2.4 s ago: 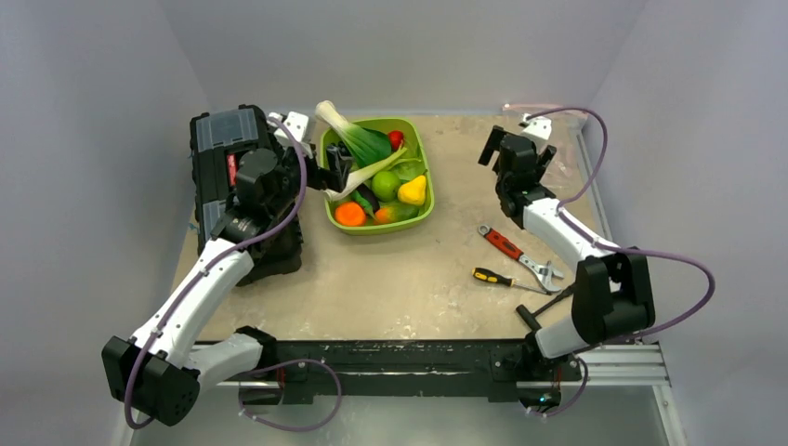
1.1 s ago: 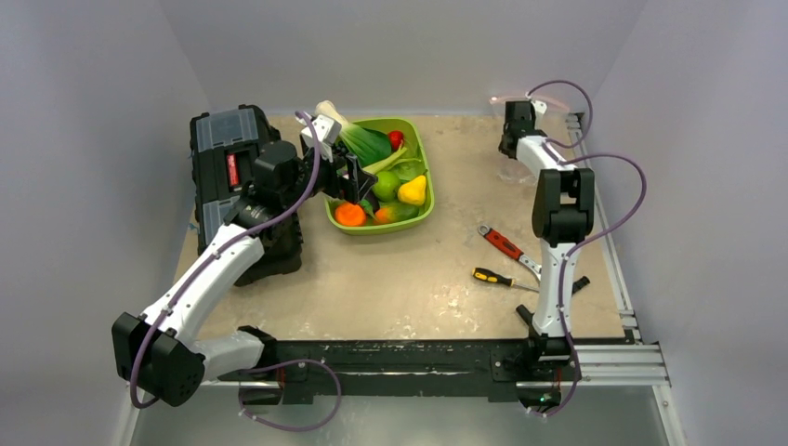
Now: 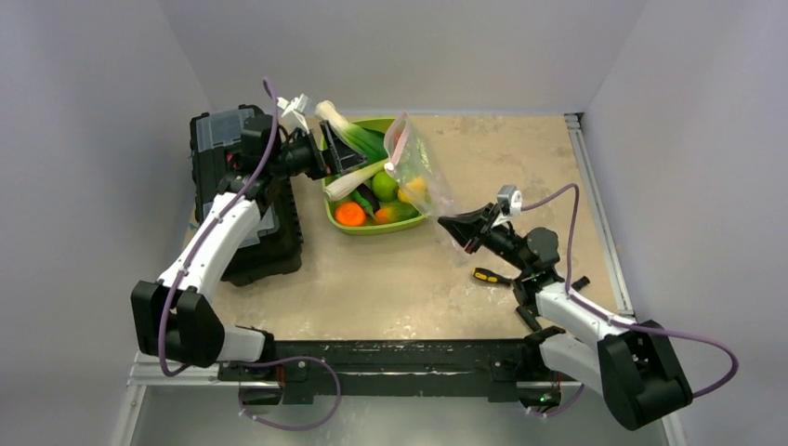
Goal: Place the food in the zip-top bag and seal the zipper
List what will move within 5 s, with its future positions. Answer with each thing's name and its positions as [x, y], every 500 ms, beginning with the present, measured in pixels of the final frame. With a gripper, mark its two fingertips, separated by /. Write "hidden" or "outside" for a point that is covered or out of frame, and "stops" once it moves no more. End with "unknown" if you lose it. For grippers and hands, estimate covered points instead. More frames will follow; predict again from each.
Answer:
clear zip-top bag: [421, 179] [416, 186] [410, 193] [398, 192] [376, 178] [353, 164] [357, 164] [380, 166] [441, 162] [531, 167] [535, 181]
robot's left gripper: [346, 164]/[366, 159] [351, 172]/[368, 158] [354, 169]/[368, 154] [374, 180]/[377, 178] [329, 154]/[331, 154] [328, 158]/[329, 158] [334, 161]/[335, 161] [336, 164]/[337, 164] [362, 172]/[386, 184] [338, 167]/[371, 174] [350, 184]/[381, 190]
robot's right gripper: [439, 218]/[440, 217] [438, 224]/[439, 223] [432, 232]/[432, 231] [427, 234]/[428, 232] [411, 205]/[435, 190] [370, 172]/[405, 173] [331, 166]/[357, 164] [405, 172]/[407, 172] [453, 176]/[455, 176] [534, 182]/[535, 182] [482, 180]/[483, 180]

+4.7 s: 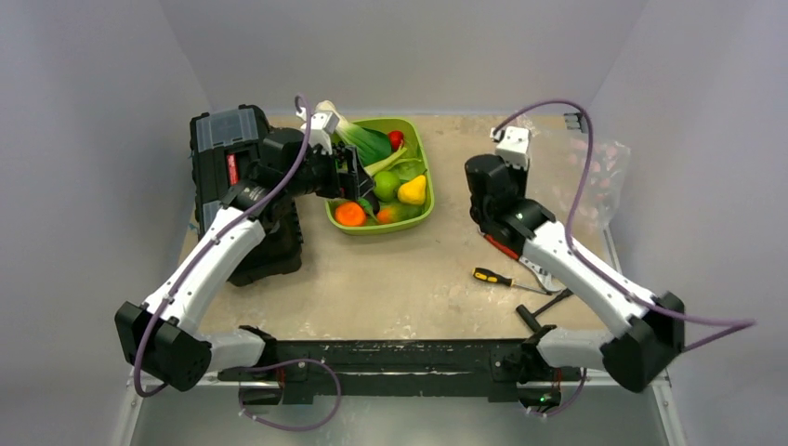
clear zip-top bag: [574, 176] [509, 182] [505, 166] [505, 161] [500, 161] [497, 161] [496, 161] [496, 161] [496, 159] [493, 154] [486, 156]
green apple: [385, 185] [385, 185] [385, 185] [385, 185] [385, 185] [385, 186] [387, 188] [390, 189] hidden hidden [462, 158]
yellow pear: [414, 191] [414, 191] [414, 191] [414, 191] [414, 191] [414, 191] [414, 193] [411, 193] [395, 188] [397, 189] [403, 191]
robot's left gripper: [342, 178]/[374, 183] [357, 190]/[388, 200] [372, 196]/[403, 200] [368, 180]/[403, 180] [365, 194]/[396, 189] [370, 186]/[401, 179] [374, 190]/[403, 181] [376, 188]/[401, 183] [378, 165]/[405, 161] [444, 162]/[463, 157] [452, 156]/[471, 151]
robot's right gripper: [521, 172]/[522, 172] [471, 183]/[473, 183] [486, 158]/[487, 158] [484, 157]/[485, 157] [478, 157]/[479, 157] [475, 157]/[476, 157] [474, 156]/[475, 156] [475, 154]/[476, 154] stops

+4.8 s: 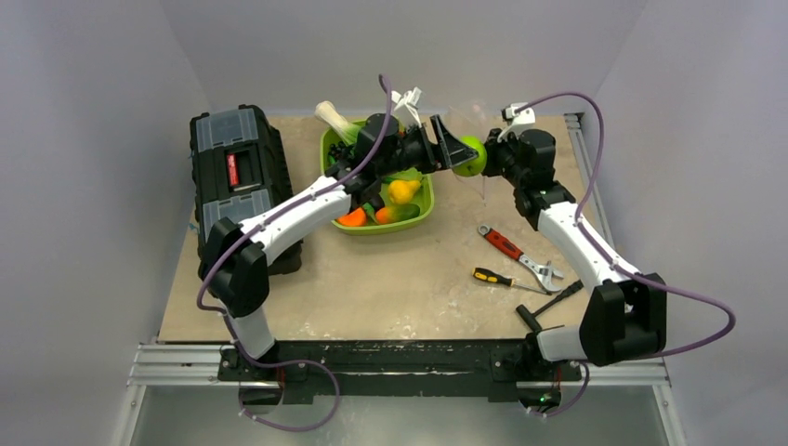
clear zip-top bag: [489, 154] [481, 159] [481, 160] [480, 162] stops
green apple: [468, 156] [453, 160] [470, 175] [488, 175] hidden hidden hidden hidden hidden hidden hidden
yellow pear: [403, 191] [403, 191] [403, 191] [403, 191] [403, 191] [403, 191] [403, 191] [404, 191] [404, 175] [447, 179] [456, 177]
robot's left gripper: [457, 157]/[476, 153] [442, 162]/[462, 155] [442, 164]/[471, 155] [429, 176]/[458, 172] [380, 194]/[413, 198] [384, 190]/[414, 190] [389, 188]/[418, 187] [394, 194]/[409, 194] [387, 179]/[405, 178] [436, 187]/[451, 179] [445, 186]/[459, 174]

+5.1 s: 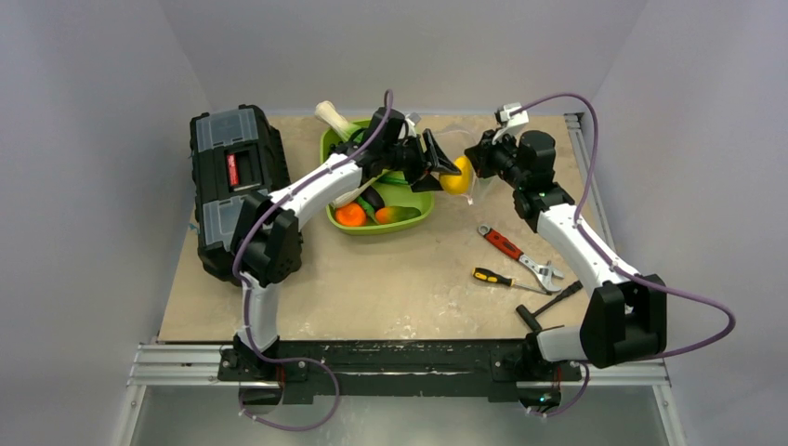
yellow pear: [457, 176] [465, 177] [473, 177] stops
orange fruit: [350, 214] [350, 214] [350, 214] [350, 214] [350, 214] [351, 215] [353, 211] [355, 207] [370, 199] [427, 175] [449, 168]
robot's left gripper: [445, 186]/[459, 174] [442, 187]/[461, 171] [434, 183]/[454, 170] [396, 189]/[421, 187] [373, 215]/[398, 216] [344, 216]/[372, 219] [337, 213]/[368, 219] [339, 215]/[367, 221] [350, 196]/[379, 199] [417, 173]/[439, 173] [441, 168]/[461, 165]

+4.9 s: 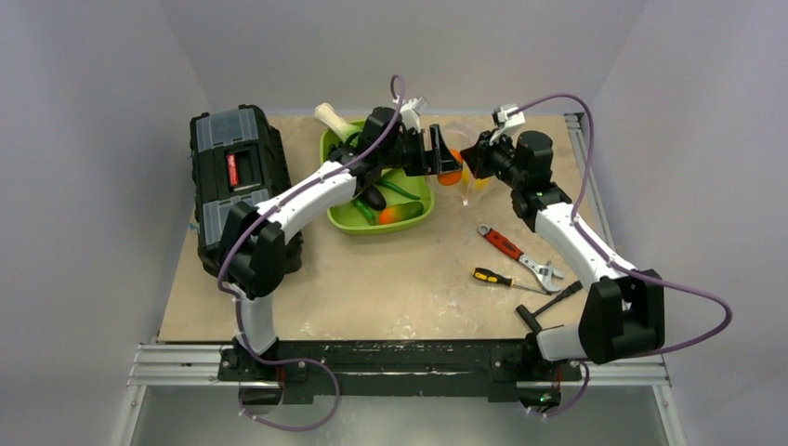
orange fruit: [448, 168] [451, 172] [454, 177] stops
robot's left gripper: [440, 169]/[460, 167] [442, 175]/[463, 170] [440, 179]/[466, 173] [437, 180]/[463, 175] [414, 170]/[442, 170] [347, 194]/[383, 199] [370, 202]/[396, 190] [366, 207]/[384, 188] [367, 208]/[379, 193] [365, 203]/[376, 192] [367, 216]/[381, 206]

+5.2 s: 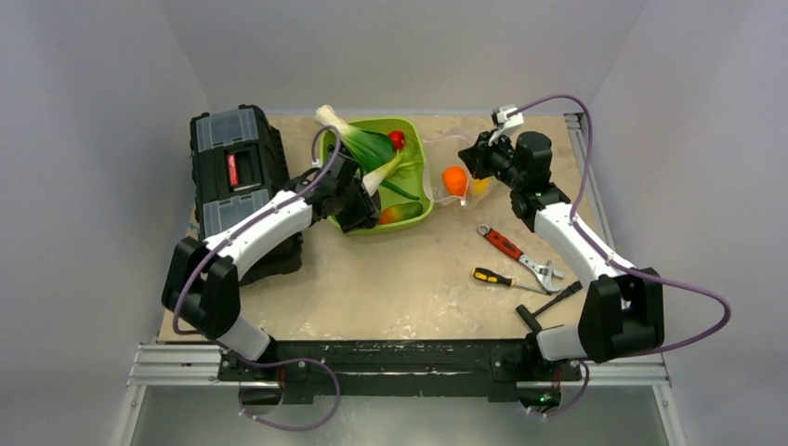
purple eggplant: hidden [368, 222] [380, 225] [407, 202] [435, 179] [452, 175] [463, 167] stops
robot's left gripper: [365, 225]/[378, 216] [353, 245]/[368, 242] [363, 246]/[376, 245] [407, 205]/[419, 202] [421, 198]/[433, 192] [435, 183]/[450, 173] [419, 198]/[439, 186] [375, 210]/[398, 205] [333, 189]/[355, 182] [334, 182]/[347, 167] [335, 186]/[344, 168]

